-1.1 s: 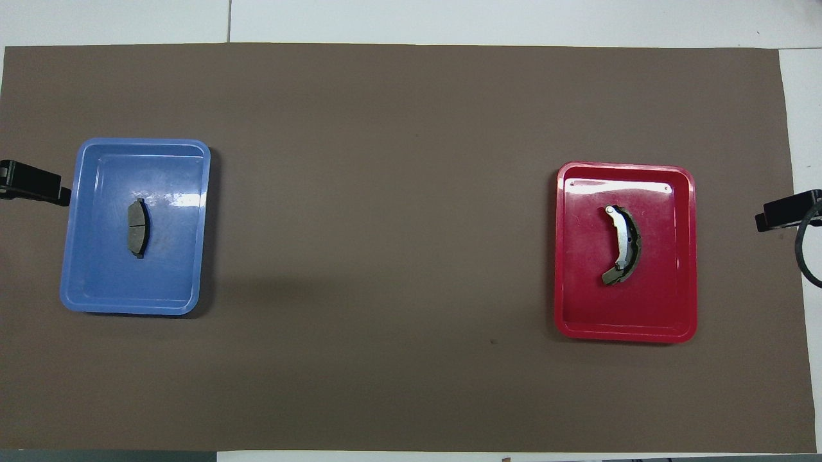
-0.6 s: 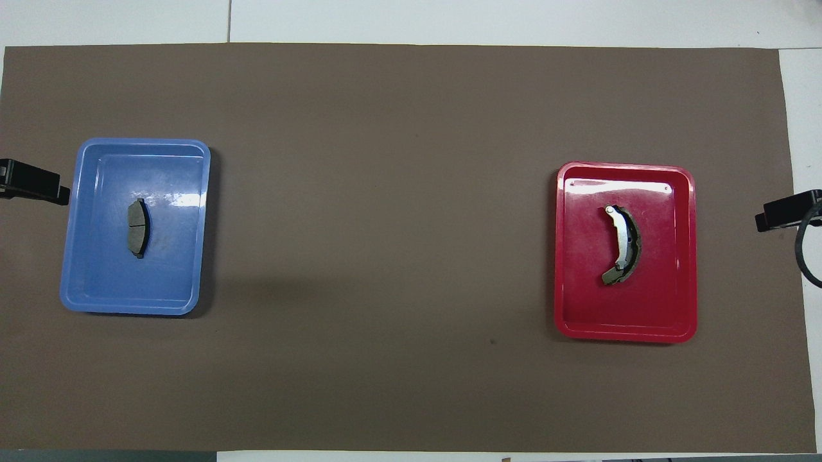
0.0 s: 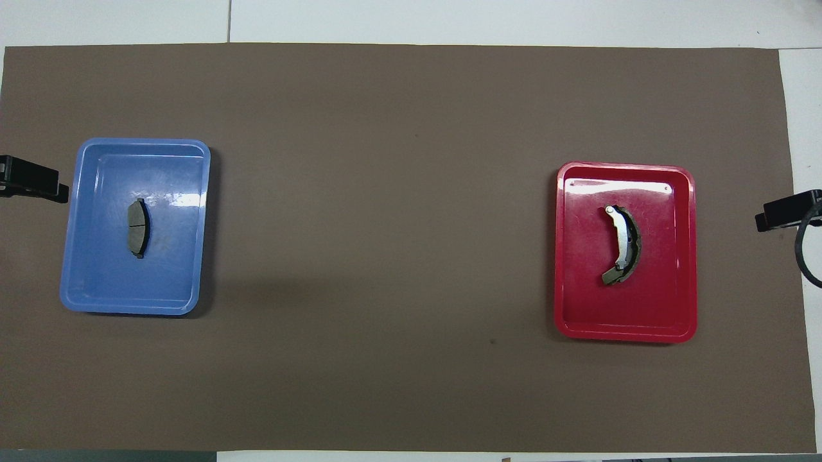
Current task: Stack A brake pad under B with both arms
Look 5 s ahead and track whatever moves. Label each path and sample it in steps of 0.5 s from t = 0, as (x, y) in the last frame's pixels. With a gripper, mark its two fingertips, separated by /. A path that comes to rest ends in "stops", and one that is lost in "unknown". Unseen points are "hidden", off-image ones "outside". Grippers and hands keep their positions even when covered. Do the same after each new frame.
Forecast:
small dark brake pad: (137, 227) (137, 227) (137, 227) (137, 227) (137, 227) (141, 224) (152, 216) (257, 215) (333, 223) (360, 234) (362, 235)
curved brake shoe: (623, 244) (623, 244) (623, 244) (623, 244) (623, 244) (628, 241) (642, 234) (715, 215) (719, 214) (708, 219) (700, 219)
robot's left gripper: (58, 193)/outside (70, 186)/(2, 186) (104, 198)/(46, 194) (134, 205)/(86, 204) (147, 223)/(107, 223) (143, 226)/(124, 227) (153, 215)/(133, 215) (264, 205)/(244, 206) (345, 218)/(326, 218) (368, 229)/(349, 229) (373, 217)/(329, 218)
robot's right gripper: outside/(764, 222) (819, 211)/(750, 217) (707, 221)/(652, 224) (656, 236)/(610, 237) (645, 242)/(605, 243) (637, 245)/(615, 246) (649, 237)/(628, 238) (742, 211)/(713, 216) (739, 210)/(711, 216) (724, 216)/(698, 221) (721, 215)/(695, 220)

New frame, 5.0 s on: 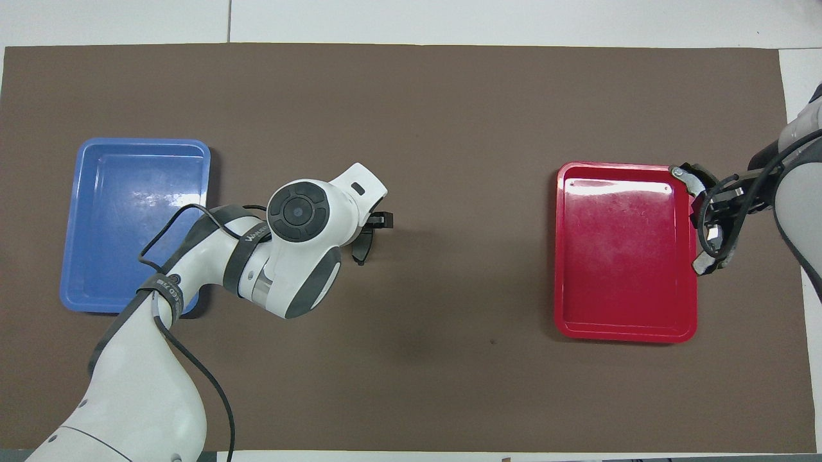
curved brake shoe: (705, 219) (554, 205) hidden (361, 234) hidden hidden hidden (363, 236) stops
robot's left gripper: (374, 218)/(330, 219) (271, 182)/(223, 186) (143, 181)/(87, 185) (39, 179)/outside (48, 192)/outside stops
robot's right gripper: (722, 215)/(696, 220) (562, 204)/(536, 207) (399, 227)/(377, 228) (380, 227)/(359, 227) (376, 234)/(356, 235) (380, 235)/(360, 236) (379, 235)/(359, 236) (384, 230)/(339, 232) (471, 187)/(417, 180) (702, 184)/(634, 180) (791, 204)/(721, 204)

